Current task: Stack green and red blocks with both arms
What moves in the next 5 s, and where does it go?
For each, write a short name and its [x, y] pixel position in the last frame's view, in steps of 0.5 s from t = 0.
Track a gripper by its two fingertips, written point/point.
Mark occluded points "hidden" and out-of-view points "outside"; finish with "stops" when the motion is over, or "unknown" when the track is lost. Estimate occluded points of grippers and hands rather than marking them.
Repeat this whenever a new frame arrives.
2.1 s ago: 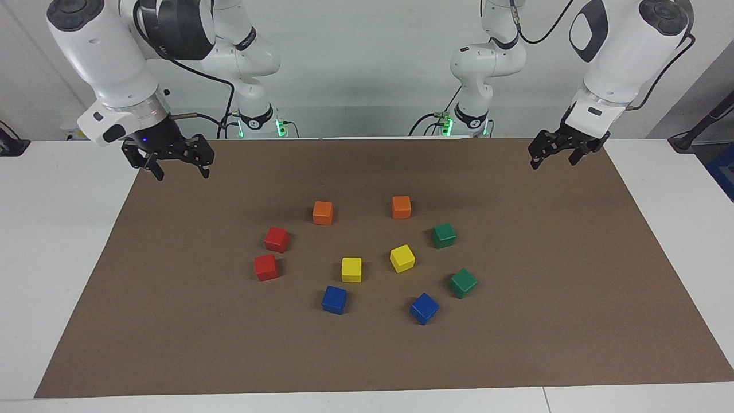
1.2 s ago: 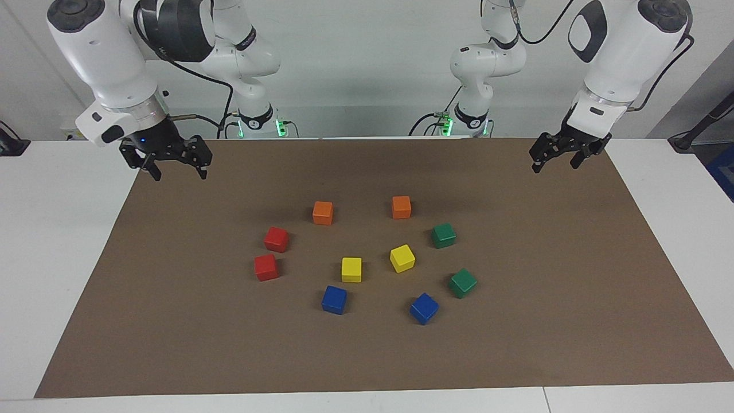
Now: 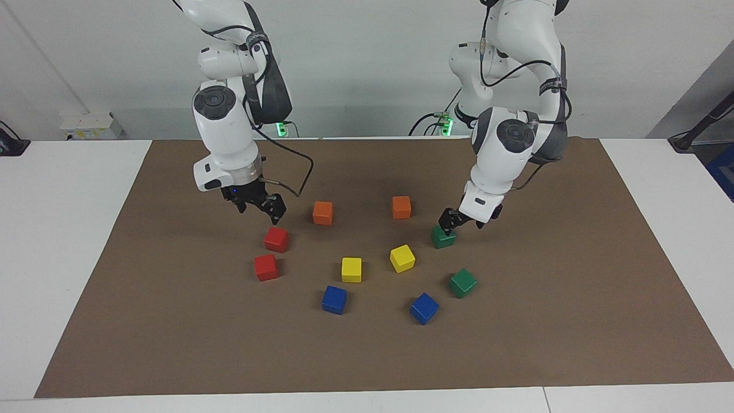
red block: [276, 240] [276, 240] [276, 240] [276, 240] [256, 238] [221, 242] [198, 254] stops
green block: [444, 235] [445, 235] [469, 236] [544, 241] [538, 247] [536, 248] [536, 248] [536, 248] [536, 248] hidden [536, 248]
green block: [462, 282] [462, 282] [462, 282] [462, 282] [462, 282] [462, 282] [462, 282] [462, 282] [466, 280] [505, 260] [544, 239]
robot's left gripper: [441, 239]/[470, 232] [434, 245]/[461, 237] [460, 243]/[476, 238] [537, 248]/[554, 245] [528, 254]/[545, 251] [527, 261]/[555, 251] [464, 287]/[485, 268] [456, 293]/[477, 272] [462, 300]/[475, 287] [500, 276]/[516, 268] [540, 247]/[558, 243]
robot's right gripper: [249, 219]/[278, 229] [258, 223]/[287, 232] [261, 227]/[288, 236] [267, 239]/[289, 246] [264, 237]/[280, 242] [200, 241]/[219, 242] [193, 256]/[211, 256] [190, 258]/[213, 258] [197, 251]/[232, 248] [235, 256]/[269, 252] [247, 268]/[281, 264]

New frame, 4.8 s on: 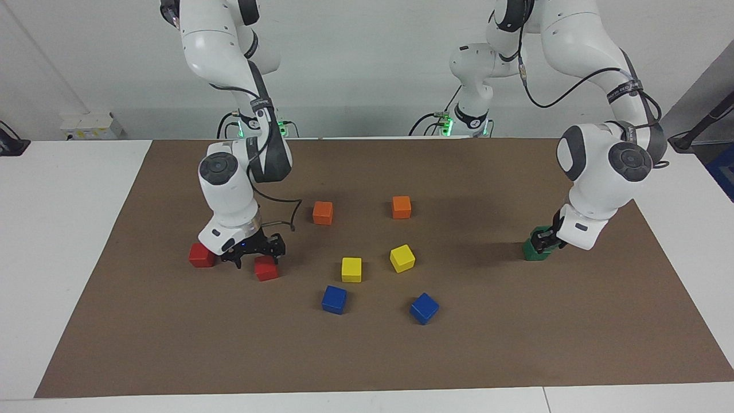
red block: [266, 267] [266, 267] [267, 267] [236, 257] [198, 245] stops
robot's left gripper: [540, 251]/[559, 246] [535, 248]/[554, 245] [544, 252]/[562, 248] [540, 254]/[557, 251] [534, 252]/[563, 247] [552, 232]/[584, 226] [562, 169]/[596, 164] [558, 158]/[593, 152] [556, 153]/[590, 148] [551, 153]/[586, 148] [547, 152]/[583, 148]
robot's right gripper: [241, 266]/[274, 262] [252, 272]/[285, 268] [259, 276]/[280, 274] [252, 268]/[271, 266] [192, 253]/[212, 252] [192, 256]/[212, 256] [192, 256]/[211, 256] [189, 258]/[208, 259] [183, 246]/[215, 249] [161, 204]/[199, 204] [153, 168]/[193, 166]

